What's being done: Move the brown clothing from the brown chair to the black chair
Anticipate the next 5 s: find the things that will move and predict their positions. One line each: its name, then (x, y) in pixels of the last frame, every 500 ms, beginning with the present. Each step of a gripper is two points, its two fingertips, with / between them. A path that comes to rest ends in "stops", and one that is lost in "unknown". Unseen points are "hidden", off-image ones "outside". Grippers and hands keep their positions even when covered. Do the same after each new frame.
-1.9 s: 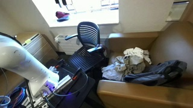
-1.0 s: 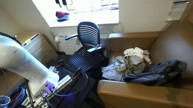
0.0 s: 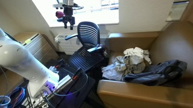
gripper: (72, 30)/(66, 29) (76, 38)/(73, 36) (80, 42)/(79, 39) (95, 48)/(95, 44) (103, 55)/(105, 50) (114, 50)/(117, 44) (117, 51)/(121, 45) (117, 63)/(122, 59) (121, 65)/(127, 61) (121, 72)/(127, 70) (120, 73)/(122, 73)

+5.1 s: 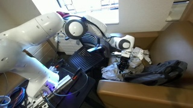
brown clothing: (129, 67) (129, 65) (136, 57) (148, 46) (148, 44) (164, 23) (144, 3) (126, 2) (108, 4) (93, 7) (92, 14)
gripper: (120, 73)/(121, 73) (124, 67)/(125, 67) (142, 47)/(142, 46) (152, 26)/(152, 25) (159, 22)/(159, 21) outside outside outside outside outside outside

